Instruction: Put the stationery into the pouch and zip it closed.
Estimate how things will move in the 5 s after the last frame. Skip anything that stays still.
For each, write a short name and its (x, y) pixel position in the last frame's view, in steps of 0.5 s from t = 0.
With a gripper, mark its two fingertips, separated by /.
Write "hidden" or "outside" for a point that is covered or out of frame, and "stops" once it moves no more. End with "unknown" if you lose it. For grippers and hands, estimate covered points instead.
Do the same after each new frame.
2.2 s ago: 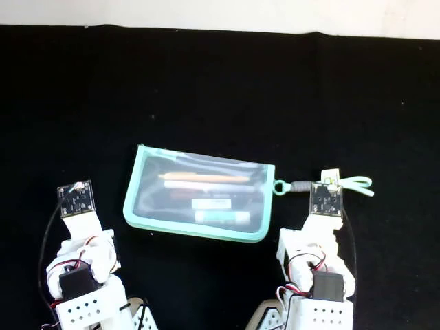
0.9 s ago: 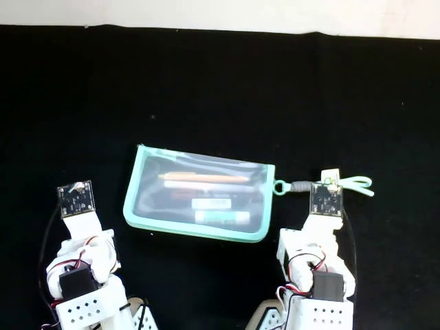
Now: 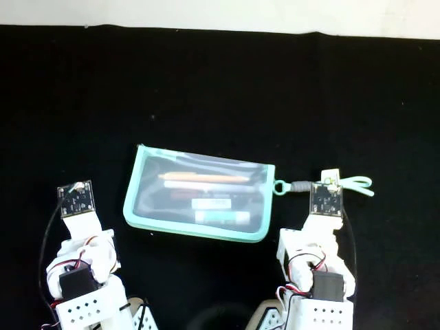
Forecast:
left gripper: (110, 241)/(102, 243) (110, 241)/(102, 243) (111, 240)/(103, 242) (116, 239)/(108, 241) (125, 229)/(116, 230) (136, 213)/(127, 212) (144, 198)/(132, 197) (139, 189)/(116, 187) (135, 181)/(100, 177) (140, 186)/(99, 181) (147, 196)/(102, 189)
right gripper: (292, 237)/(301, 237) (292, 237)/(301, 237) (292, 237)/(301, 237) (292, 237)/(301, 237) (293, 226)/(302, 226) (294, 207)/(304, 208) (298, 191)/(309, 191) (312, 183)/(327, 182) (326, 175)/(346, 172) (321, 174)/(348, 171) (311, 173)/(347, 171)

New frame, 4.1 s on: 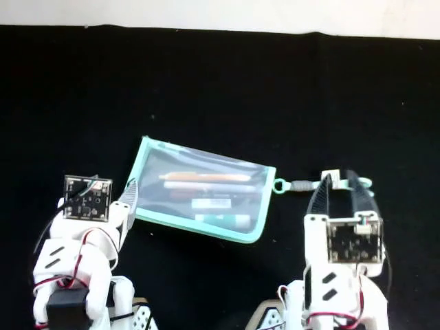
left gripper: (134, 179)/(97, 175) (141, 188)/(100, 183) (148, 197)/(103, 190) (154, 206)/(105, 197) (156, 214)/(105, 202) (156, 221)/(107, 206) (156, 223)/(107, 206) (156, 223)/(107, 206) (156, 223)/(107, 206) (156, 217)/(106, 203) (153, 201)/(100, 189)
right gripper: (329, 174)/(349, 171) (319, 174)/(348, 171) (309, 173)/(346, 171) (304, 173)/(347, 168) (320, 171)/(359, 157) (324, 181)/(355, 161) (329, 190)/(349, 171) (333, 190)/(344, 179) (334, 184)/(342, 177) (323, 162)/(331, 158) (299, 136)/(309, 133)

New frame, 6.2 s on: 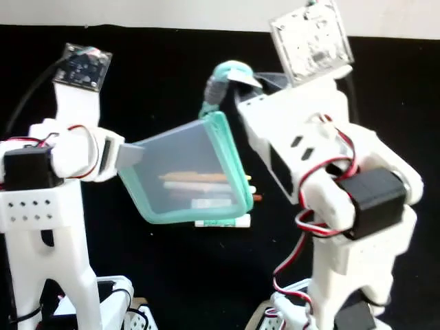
translucent mint zipper pouch: (186, 169) (161, 162) (145, 172) (142, 178) (144, 175) (143, 175) (144, 174) (145, 174) (142, 178) (151, 187) (153, 186)
left gripper: (144, 151)/(80, 142) (91, 135)/(25, 141) (62, 123)/(1, 136) (62, 116)/(1, 128) (71, 111)/(2, 120) (96, 107)/(24, 111) (106, 110)/(33, 112) (116, 113)/(42, 113) (127, 121)/(52, 113) (133, 128)/(58, 116) (137, 138)/(69, 130)
right gripper: (236, 80)/(247, 74) (182, 82)/(192, 75) (148, 82)/(157, 74) (136, 78)/(145, 69) (131, 71)/(140, 62) (125, 65)/(135, 56) (127, 62)/(136, 52) (129, 58)/(138, 48) (125, 59)/(135, 49) (122, 62)/(131, 52) (121, 63)/(131, 54)

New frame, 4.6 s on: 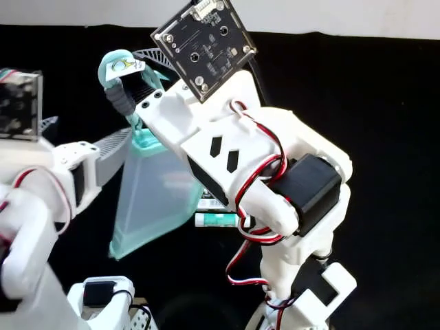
translucent mint zipper pouch: (157, 188) (152, 186) (150, 186) (147, 187) (134, 187) (106, 187) (97, 189) (93, 192) (101, 188) (104, 186) (101, 185)
left gripper: (132, 129)/(58, 118) (138, 140)/(70, 131) (140, 148)/(76, 140) (137, 156)/(94, 145) (132, 162)/(106, 151) (123, 165)/(109, 159) (123, 168)/(112, 162) (125, 171)/(113, 165) (132, 179)/(122, 173) (131, 181)/(121, 173) (127, 178)/(117, 170)
right gripper: (122, 62)/(131, 52) (121, 63)/(131, 54) (122, 65)/(132, 55) (123, 66)/(133, 56) (144, 62)/(154, 52) (194, 49)/(204, 40) (210, 50)/(220, 44) (217, 55)/(226, 51) (212, 51)/(221, 47) (255, 56)/(264, 54) (254, 58)/(280, 52)

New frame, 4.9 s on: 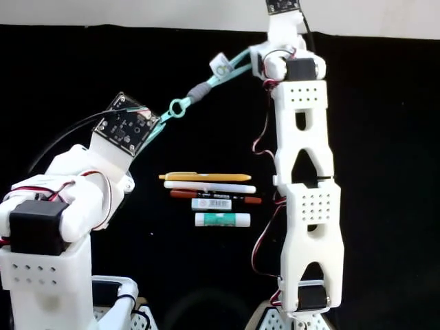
translucent mint zipper pouch: (102, 186) (96, 179) (122, 169) (179, 173) (202, 196) (208, 214) (183, 208) (164, 207) (154, 198) (151, 194) (146, 190)
left gripper: (129, 181)/(120, 173) (118, 166)/(108, 159) (143, 155)/(133, 148) (182, 195)/(175, 185) (194, 218)/(189, 208) (196, 235)/(193, 224) (164, 233)/(158, 223) (134, 232)/(127, 223) (138, 221)/(130, 213) (137, 221)/(128, 213) (134, 219)/(125, 211)
right gripper: (255, 57)/(267, 55) (248, 64)/(334, 40) (244, 63)/(362, 35) (267, 88)/(379, 63) (282, 88)/(398, 68) (291, 87)/(408, 71) (282, 90)/(395, 65) (244, 104)/(343, 45) (236, 123)/(326, 58) (218, 133)/(303, 70) (216, 136)/(294, 79)

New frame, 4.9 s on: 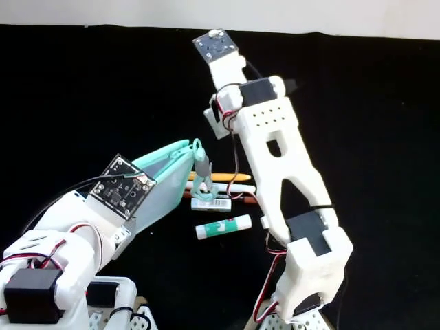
translucent mint zipper pouch: (146, 190) (146, 190) (146, 190) (144, 190) (130, 193) (118, 197) (114, 200) (110, 202) stops
left gripper: (134, 219)/(125, 211) (134, 219)/(125, 211) (134, 219)/(125, 211) (134, 219)/(125, 211) (131, 218)/(109, 199) (130, 219)/(96, 191) (139, 201)/(102, 172) (149, 178)/(112, 149) (159, 159)/(120, 131) (163, 156)/(124, 128) (167, 153)/(128, 125)
right gripper: (213, 133)/(296, 84) (226, 147)/(283, 57) (211, 169)/(247, 65) (202, 182)/(229, 73) (185, 191)/(210, 80) (175, 187)/(212, 78) (192, 180)/(241, 84) (214, 173)/(275, 93) (232, 167)/(302, 100) stops

